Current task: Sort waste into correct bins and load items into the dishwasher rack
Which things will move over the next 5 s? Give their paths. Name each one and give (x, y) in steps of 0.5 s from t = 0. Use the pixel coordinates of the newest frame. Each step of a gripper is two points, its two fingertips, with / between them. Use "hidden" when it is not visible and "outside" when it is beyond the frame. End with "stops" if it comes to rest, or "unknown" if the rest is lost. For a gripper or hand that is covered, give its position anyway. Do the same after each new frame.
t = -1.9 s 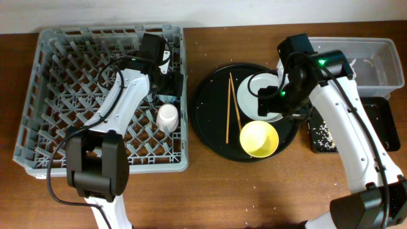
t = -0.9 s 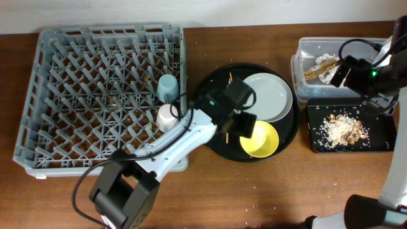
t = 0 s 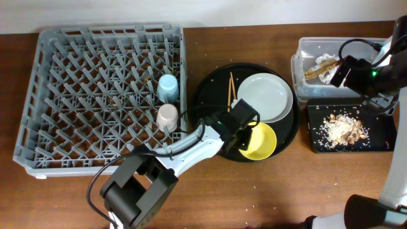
yellow bowl: (258, 141) (189, 62) (155, 38) (158, 40) (161, 52) (163, 59) stops
pale grey plate: (265, 97) (266, 98) (266, 98) (266, 98) (266, 98) (266, 98) (266, 98) (266, 98) (266, 98) (271, 102) (269, 107)
robot's left gripper: (240, 136)/(240, 136) (160, 69)/(160, 69) (147, 36)/(147, 36) (148, 36)/(148, 36) (164, 44)/(175, 50) (210, 72)/(230, 83) (243, 113)/(260, 121) (233, 120)/(249, 120) (242, 113)/(258, 111) (247, 116)/(255, 115) (248, 114)/(248, 114)

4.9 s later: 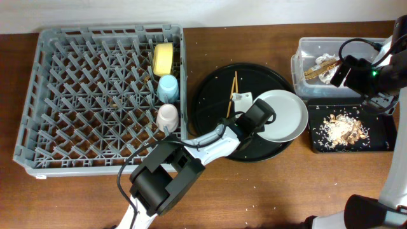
pale grey plate: (280, 116) (224, 74) hidden hidden hidden hidden (135, 50) stops
wooden chopstick: (229, 109) (229, 109) (229, 109) (229, 109) (229, 109) (229, 109) (229, 109) (229, 109) (229, 109) (228, 105) (214, 90)
robot's left gripper: (250, 115)/(250, 115) (234, 73)/(234, 73) (117, 25)/(117, 25) (109, 35)/(110, 35) (100, 24)/(122, 26) (207, 87)/(235, 99) (222, 119)/(251, 124) (211, 105)/(231, 108) (215, 117)/(229, 119) (224, 123)/(227, 124) (212, 100)/(212, 100)

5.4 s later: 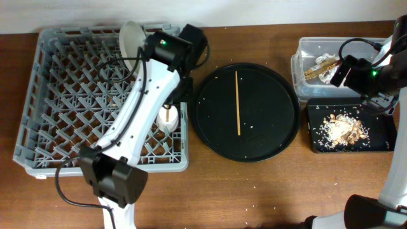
wooden chopstick: (170, 86) (156, 102) (155, 111) stops
wooden chopstick: (238, 103) (238, 103) (238, 103) (238, 103) (233, 91) (225, 71) (171, 86) (156, 101) (155, 106) stops
robot's left gripper: (169, 102)/(169, 102) (151, 118)/(156, 118) (193, 96)/(208, 98) (234, 125)/(246, 127) (238, 127)/(241, 127) (232, 107)/(232, 107) (160, 101)/(160, 101) (143, 126)/(162, 126) (108, 109)/(150, 102) stops
robot's right gripper: (332, 80)/(365, 100) (332, 80)/(365, 100) (332, 80)/(365, 100) (332, 80)/(365, 100) (332, 80)/(365, 100) (332, 81)/(365, 100) (332, 80)/(365, 100) (332, 80)/(365, 100) (332, 80)/(365, 100) (296, 87)/(334, 98) (301, 102)/(341, 102)

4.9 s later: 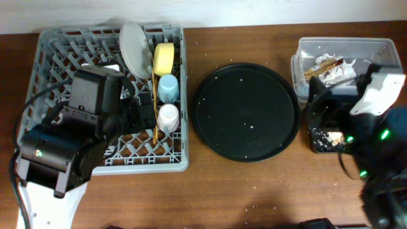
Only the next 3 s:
robot's left gripper: (106, 110)/(148, 103) (106, 111)/(148, 105) (106, 111)/(148, 104) (88, 112)/(127, 100) (91, 147)/(124, 139) (95, 149)/(128, 143) (95, 149)/(128, 143)
robot's right gripper: (311, 79)/(355, 81) (282, 138)/(314, 135) (278, 141)/(309, 138) stops

